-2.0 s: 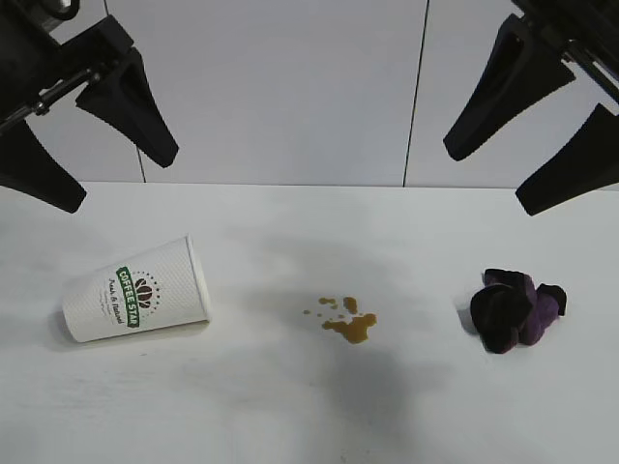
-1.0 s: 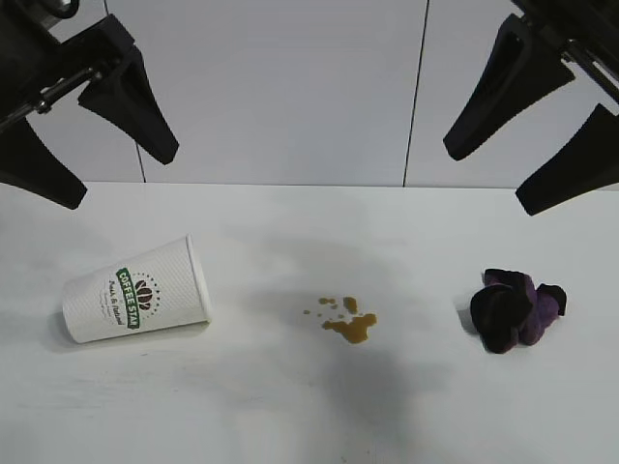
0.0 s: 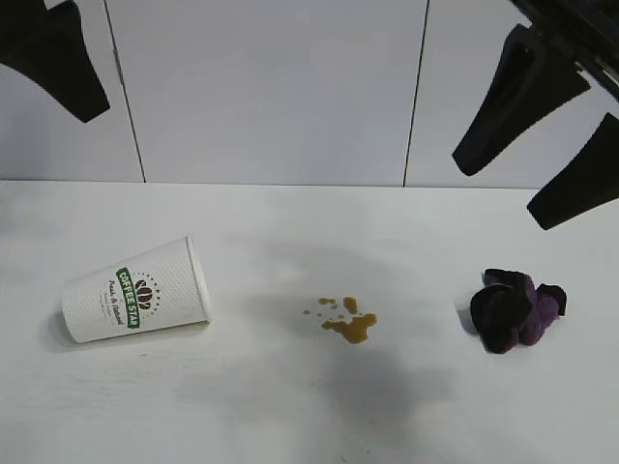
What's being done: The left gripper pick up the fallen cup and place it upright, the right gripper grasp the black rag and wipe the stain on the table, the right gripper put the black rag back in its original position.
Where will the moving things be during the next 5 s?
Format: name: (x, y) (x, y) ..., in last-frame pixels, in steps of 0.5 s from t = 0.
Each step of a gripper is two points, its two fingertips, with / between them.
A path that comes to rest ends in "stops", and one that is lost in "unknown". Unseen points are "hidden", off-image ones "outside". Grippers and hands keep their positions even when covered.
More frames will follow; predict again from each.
white paper cup: (140, 291) (140, 291) (140, 291) (140, 291) (140, 291) (139, 281) (145, 218) (152, 132) (186, 161) (164, 187) (157, 209)
robot's left gripper: (71, 83)/(85, 113) (148, 183)/(138, 229) (153, 229)/(150, 276) (161, 251)/(159, 297) (178, 271)/(176, 318) (175, 275)/(174, 311) (157, 181)/(172, 210) (152, 104)/(177, 110) (195, 120)/(214, 135) (163, 154)/(185, 177) (142, 172)/(160, 187)
robot's right gripper: (478, 181)/(525, 214) (483, 189)/(531, 221) stops

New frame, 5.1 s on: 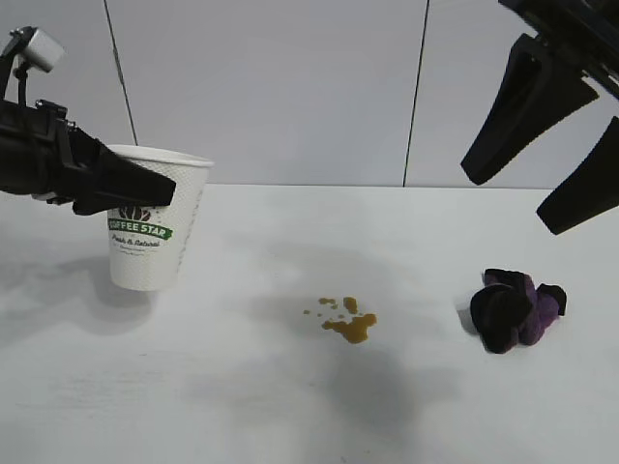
white paper cup: (156, 215) (161, 226) (169, 256) (180, 260) (176, 265) (175, 266) (168, 269) (166, 272) (158, 277) stops
robot's left gripper: (152, 183)/(167, 198) (161, 193)/(173, 213) (172, 224)/(180, 250) (184, 227)/(188, 255) (180, 233)/(185, 261) (180, 234)/(185, 260) (179, 231)/(185, 265) (172, 239)/(176, 273) (158, 270)/(158, 303) (82, 275)/(84, 313) (11, 222)/(25, 258)

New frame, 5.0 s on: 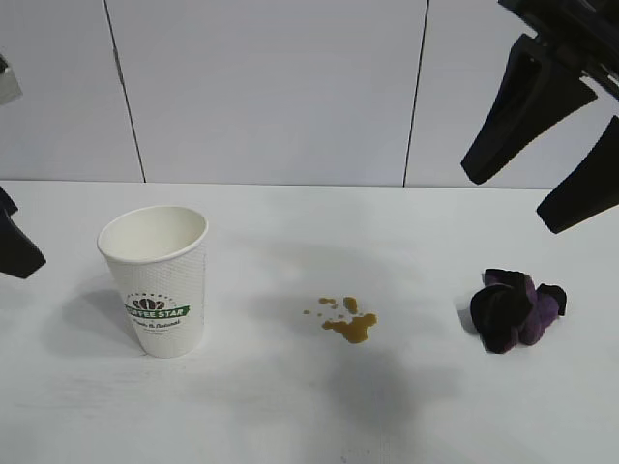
robot's left gripper: (16, 228)/(27, 265) outside/(6, 94) outside stops
robot's right gripper: (487, 189)/(535, 219) (487, 190)/(535, 219) (486, 188)/(534, 218) (485, 186)/(532, 215) (485, 185)/(532, 214) (485, 185)/(532, 214) (489, 188)/(536, 216) (489, 188)/(536, 216) (513, 206)/(560, 227) (556, 215)/(603, 220) (522, 288)/(564, 288)

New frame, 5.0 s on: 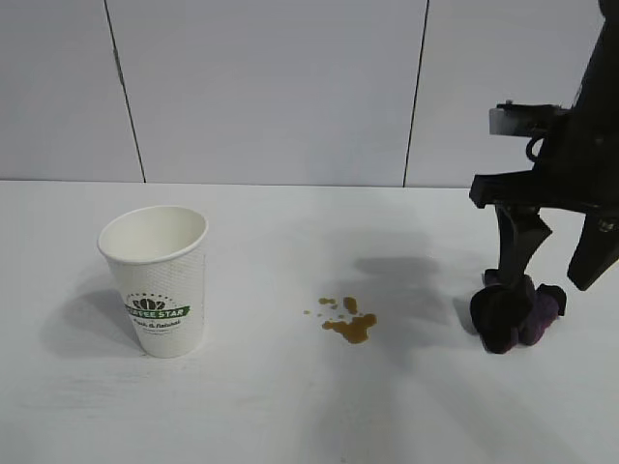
black and purple rag: (516, 309) (515, 307) (515, 304) (386, 268) (308, 280) (316, 333) (364, 329) (391, 325) (335, 323) (337, 312) (424, 303)
robot's right gripper: (524, 282)/(567, 283) (497, 312)/(537, 312) (510, 305)/(519, 306) (378, 265)/(387, 268) (300, 271)/(309, 274) (303, 328)/(312, 329) (369, 325)/(378, 324) (403, 323)/(412, 324) (315, 332)/(324, 333) (328, 314)/(336, 315) (422, 308)/(431, 307)

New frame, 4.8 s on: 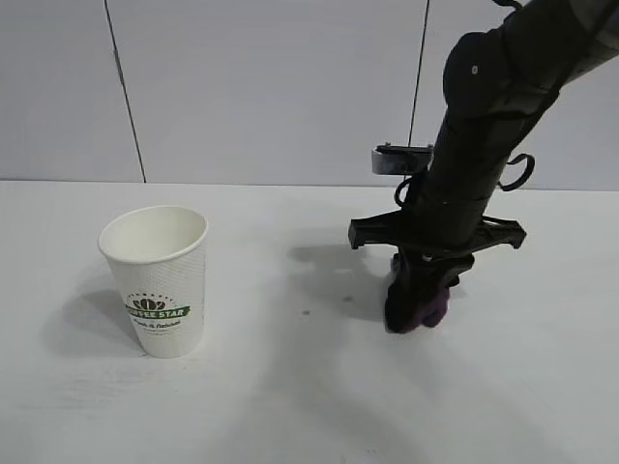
black and purple rag: (420, 296) (394, 306) (332, 306) (398, 321) (438, 323) (434, 325) (432, 333) stops
robot's right gripper: (412, 303)/(420, 302) (339, 348)/(347, 348) (291, 314)/(299, 314) (393, 319)/(401, 319) (436, 332)/(445, 331) (417, 325)/(444, 324) (408, 305)/(459, 305) (486, 108)/(543, 109) outside stops

